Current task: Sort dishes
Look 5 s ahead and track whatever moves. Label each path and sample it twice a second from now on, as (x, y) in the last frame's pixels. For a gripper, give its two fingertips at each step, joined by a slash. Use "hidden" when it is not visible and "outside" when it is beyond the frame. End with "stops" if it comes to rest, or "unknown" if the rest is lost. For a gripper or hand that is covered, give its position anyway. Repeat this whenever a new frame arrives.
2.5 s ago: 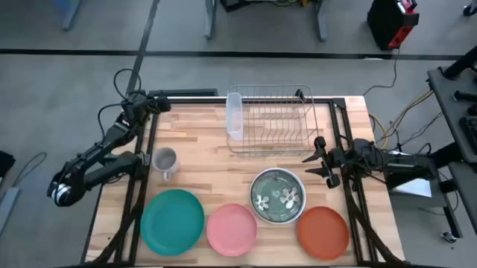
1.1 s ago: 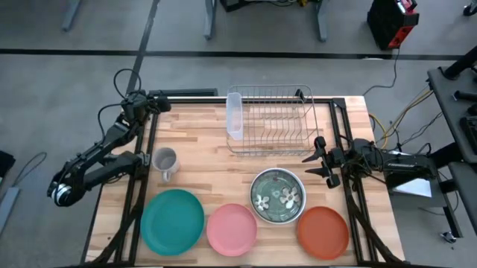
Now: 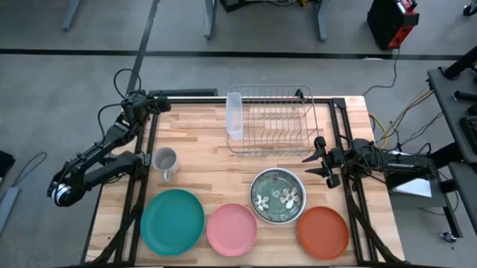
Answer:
left gripper: (170, 105)/(170, 109) (171, 112)/(171, 115) (192, 109)/(192, 111) (201, 137)/(201, 139) (198, 164)/(195, 168) (192, 191)/(185, 198) (178, 208)/(168, 216) (161, 207)/(150, 217) (159, 206)/(148, 215) (157, 206)/(150, 211) (157, 207)/(154, 210)

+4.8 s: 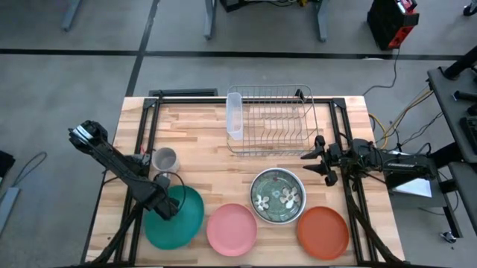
teal plate: (174, 217) (180, 218) (186, 219) (226, 205) (259, 164) (264, 125) (261, 112) (251, 118) (244, 97) (244, 108) (251, 114)
pink plate: (232, 230) (237, 233) (241, 236) stops
left gripper: (156, 205)/(152, 209) (160, 209)/(157, 212) (163, 212)/(161, 215) (195, 190)/(195, 193) (222, 147)/(223, 150) (230, 120)/(232, 123) (234, 113)/(236, 116) (233, 116)/(236, 119) (222, 99)/(224, 102) (215, 102)/(217, 105) (219, 109)/(221, 112)
right gripper: (300, 158)/(303, 167) (300, 158)/(303, 167) (300, 158)/(303, 167) (300, 157)/(303, 167) (300, 158)/(303, 167) (300, 154)/(302, 162) (301, 150)/(302, 157) (303, 147)/(304, 153) (315, 121)/(312, 127) (300, 112)/(298, 120) (300, 115)/(298, 126)

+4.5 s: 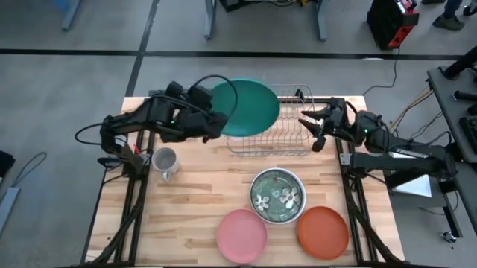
teal plate: (244, 108) (251, 114) (257, 121) (266, 125) (227, 171) (180, 218) (173, 232) (179, 234) (179, 234) (181, 232) (186, 221)
left gripper: (215, 102)/(217, 105) (219, 109)/(221, 112) (223, 116)/(225, 119) (229, 122)/(233, 125) (231, 128)/(240, 133) (218, 158)/(233, 164) (198, 191)/(211, 201) (181, 213)/(188, 227) (179, 216)/(186, 230) (178, 217)/(184, 231) (179, 211)/(182, 226)
right gripper: (300, 112)/(298, 120) (300, 115)/(298, 126) (299, 118)/(298, 131) (295, 119)/(294, 133) (291, 123)/(290, 130) (290, 133)/(290, 135) (290, 139)/(290, 141) (289, 142)/(289, 144) stops

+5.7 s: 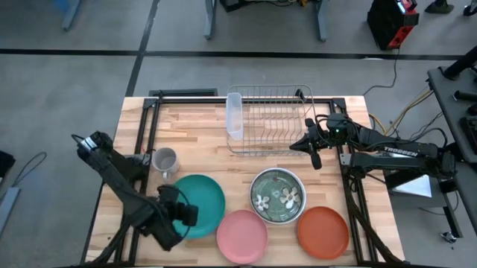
teal plate: (194, 206) (194, 206) (194, 206) (193, 208) (196, 213) (201, 206) (216, 186) (237, 163) (257, 150) (273, 152) (277, 153)
pink plate: (242, 237) (242, 237) (242, 237) (242, 237) (251, 238) (257, 239) (256, 239) (254, 238) (249, 238) (243, 238) (243, 238)
left gripper: (181, 202)/(180, 219) (175, 201)/(174, 216) (171, 202)/(171, 215) (172, 204)/(171, 212) (174, 207)/(172, 211) (176, 198)/(175, 202) (188, 177)/(188, 181) (209, 153)/(210, 156) (227, 138)/(229, 141) (245, 161)/(247, 164) (251, 162)/(253, 165)
right gripper: (289, 146)/(289, 148) (289, 146)/(289, 148) (289, 146)/(289, 148) (285, 155)/(285, 158) (281, 162)/(282, 164) (281, 161)/(281, 163) (280, 155)/(281, 161) (277, 146)/(280, 156) (275, 139)/(277, 152) (289, 137)/(291, 144) (290, 138)/(292, 146)

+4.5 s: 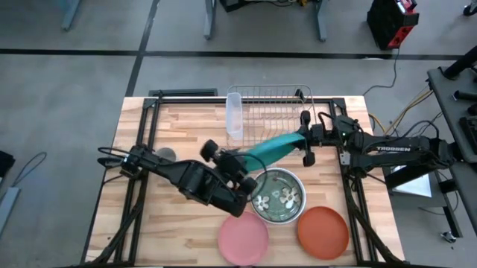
teal plate: (273, 152) (277, 153) (269, 130) (266, 105) (263, 103) (259, 109) (256, 115) (252, 119) stops
left gripper: (245, 161)/(247, 164) (251, 162)/(253, 165) (245, 139)/(249, 144) (249, 118)/(253, 121) (249, 113)/(254, 116) (247, 117)/(252, 118) (247, 119)/(251, 120) (246, 121)/(252, 121) (242, 122)/(256, 123) (239, 124)/(257, 126) (238, 131)/(256, 134)
right gripper: (289, 137)/(291, 144) (290, 138)/(292, 146) (291, 128)/(289, 138) (293, 137)/(291, 146) (297, 143)/(295, 152) stops

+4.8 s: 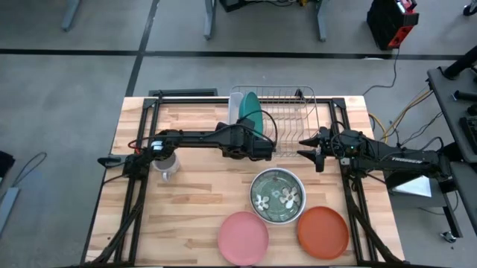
teal plate: (250, 121) (251, 119) (253, 118) (266, 111) (275, 106) (275, 105) (274, 106) (272, 107) (261, 111) (252, 115) (251, 112)
wire dish rack with cutlery holder: (273, 121) (273, 121) (275, 120) (285, 119) (292, 119) (292, 118) (292, 119) (290, 119) (281, 120) (272, 122) (272, 120)
left gripper: (238, 125)/(256, 128) (237, 139)/(255, 143) (236, 153)/(253, 157) (241, 164)/(256, 171) (246, 164)/(260, 173) (246, 141)/(259, 149) (246, 137)/(255, 141) (246, 135)/(251, 137) (243, 143)/(247, 144) (240, 150)/(244, 151) (241, 148)/(247, 149)
right gripper: (298, 143)/(297, 152) (298, 143)/(297, 153) (298, 154)/(298, 162) (299, 164)/(301, 172) (302, 163)/(305, 172) (310, 159)/(312, 168) (320, 158)/(322, 167) (328, 157)/(329, 164) (326, 151)/(327, 159) (322, 146)/(324, 154) (323, 146)/(325, 153)

